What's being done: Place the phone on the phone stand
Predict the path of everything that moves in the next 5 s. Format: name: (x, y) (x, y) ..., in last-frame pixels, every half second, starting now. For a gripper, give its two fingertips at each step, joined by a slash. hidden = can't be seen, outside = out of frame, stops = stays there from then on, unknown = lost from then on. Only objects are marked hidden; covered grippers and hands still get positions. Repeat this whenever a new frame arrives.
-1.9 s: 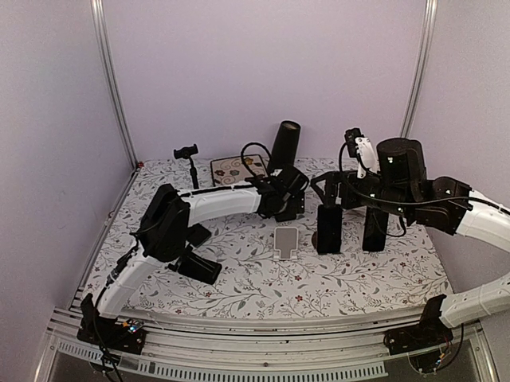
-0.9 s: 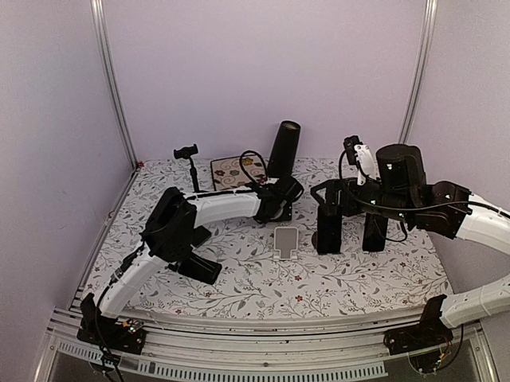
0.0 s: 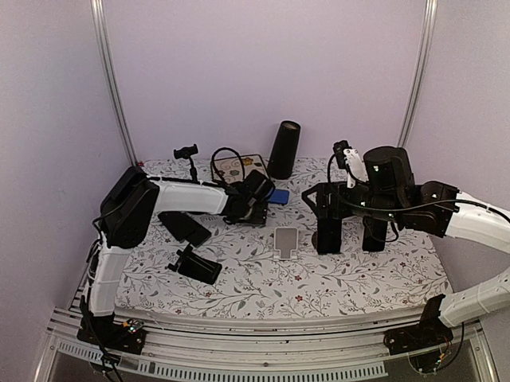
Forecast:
black phone: (255, 210) (255, 209) (258, 208) (265, 216) (271, 217) (276, 219) (280, 222) (285, 225) (289, 226) (289, 230) (289, 236)
robot's left gripper: (240, 211)/(260, 213) (237, 211)/(259, 215) (239, 209)/(263, 215) (246, 221)/(272, 229) (256, 220)/(282, 229) (260, 225)/(286, 234) (260, 227)/(291, 238) (257, 230)/(290, 242) (250, 228)/(280, 237) (240, 223)/(265, 229) (244, 221)/(267, 226)
robot's right gripper: (304, 195)/(334, 191) (296, 194)/(325, 193) (289, 187)/(315, 190) (282, 199)/(301, 207) (281, 193)/(290, 200) (282, 198)/(284, 199) (285, 201)/(286, 203) (290, 206)/(291, 207) (293, 206)/(295, 206) (291, 209)/(293, 209) (287, 221)/(289, 219)

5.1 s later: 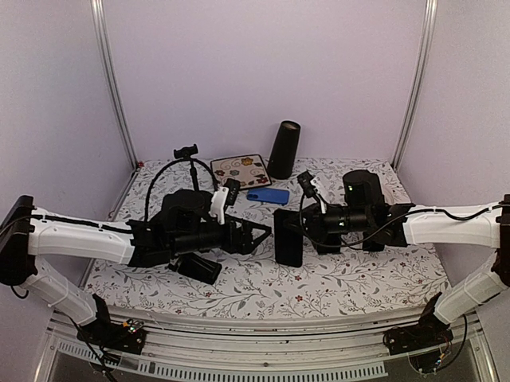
robot's left gripper: (249, 224)/(270, 230) (265, 220)/(273, 224) (277, 225)/(278, 225) (280, 224)/(281, 224) (277, 217)/(278, 218) (279, 216)/(279, 216) (281, 216)/(282, 217) (282, 218)/(283, 218) (282, 218)/(283, 219) (280, 217)/(282, 220) (276, 215)/(279, 219)
robot's right gripper: (286, 222)/(287, 220) (283, 229)/(283, 227) (284, 231)/(284, 229) (282, 226)/(289, 212) (297, 203)/(317, 191) (304, 204)/(325, 193) (304, 205)/(326, 194) (304, 205)/(326, 195) (304, 205)/(326, 195) stops

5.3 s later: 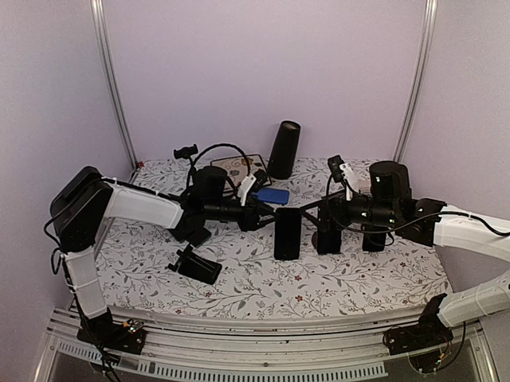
robot's left gripper: (272, 211)/(277, 217) (265, 212)/(270, 216) (256, 222)/(262, 226) (238, 218)/(245, 221) (233, 221)/(241, 223) (231, 221)/(238, 223) (229, 220)/(237, 222) (225, 218)/(233, 219) (196, 224)/(205, 223) (186, 246)/(193, 245) (188, 247)/(195, 245)
robot's right gripper: (301, 210)/(323, 200) (302, 211)/(324, 202) (299, 217)/(322, 210) (291, 216)/(316, 212) (288, 208)/(311, 206) (288, 203)/(308, 202) (283, 214)/(303, 211) (283, 213)/(304, 210) (285, 196)/(309, 193) (287, 193)/(313, 190) (290, 196)/(316, 193)

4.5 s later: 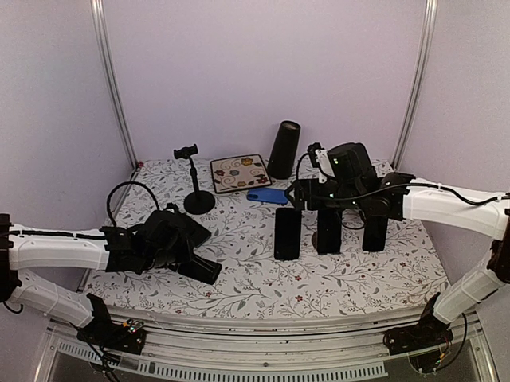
black folding phone stand: (197, 267) (198, 266) (198, 268) (198, 268) (215, 273) (228, 277) (229, 277) (230, 278) (232, 281) (235, 288) (236, 290)
robot's left gripper: (186, 246)/(193, 245) (188, 247)/(195, 245) (182, 249)/(200, 245) (172, 250)/(201, 243) (192, 263)/(221, 259) (216, 265)/(248, 266) (206, 242)/(231, 250) (224, 246)/(242, 257) (225, 262)/(243, 272) (228, 270)/(248, 281) (228, 275)/(249, 288)
robot's right gripper: (287, 193)/(313, 190) (290, 196)/(316, 193) (291, 198)/(317, 195) (292, 199)/(318, 197) (295, 200)/(320, 197) (295, 199)/(321, 196) (295, 199)/(321, 196) (297, 199)/(323, 196) (299, 203)/(325, 200) stops

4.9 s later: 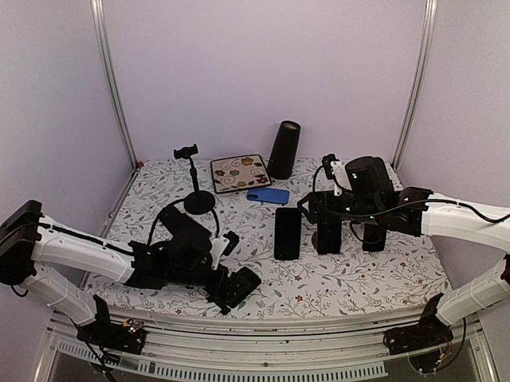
black folding phone stand: (236, 290) (237, 289) (233, 288) (236, 269) (238, 238) (244, 219) (249, 213) (245, 209) (241, 203) (243, 197) (240, 199)
robot's left gripper: (229, 274)/(250, 288) (225, 281)/(243, 293) (221, 277)/(240, 291) (222, 258)/(242, 269) (218, 228)/(237, 233) (224, 213)/(242, 215) (229, 208)/(247, 211) (221, 205)/(238, 207) (215, 198)/(235, 199) (215, 186)/(238, 187) (219, 181)/(244, 181)
robot's right gripper: (299, 204)/(326, 201) (299, 206)/(326, 202) (296, 202)/(322, 198) (294, 204)/(320, 199) (276, 206)/(300, 202) (252, 220)/(272, 216) (250, 214)/(261, 213) (252, 211)/(255, 211) (246, 208)/(248, 208) (245, 203)/(247, 203) (247, 202)/(251, 203)

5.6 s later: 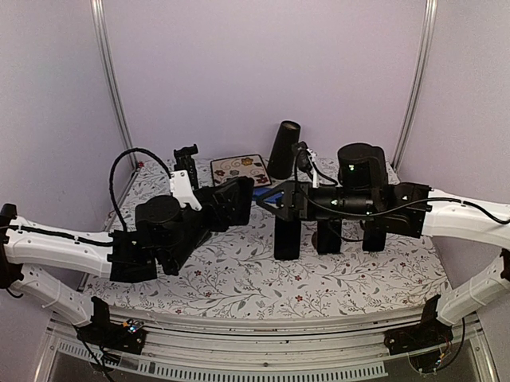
black folding phone stand: (235, 203) (239, 241) (245, 247) stops
robot's left gripper: (211, 188)/(236, 186) (220, 229)/(244, 230) (231, 229)/(254, 229) (232, 237)/(256, 237) (234, 236)/(257, 236) (231, 236)/(263, 236) (222, 221)/(256, 218) (190, 213)/(222, 203) (158, 222)/(186, 210) (166, 223)/(192, 214) (166, 229)/(191, 220)
robot's right gripper: (257, 201)/(276, 203) (287, 176)/(313, 179) (299, 174)/(324, 175) (300, 182)/(326, 183) (300, 182)/(325, 183) (299, 184)/(324, 184) (299, 183)/(324, 183) (298, 184)/(323, 183) (300, 186)/(326, 184) (312, 187)/(337, 184) (314, 190)/(339, 187)

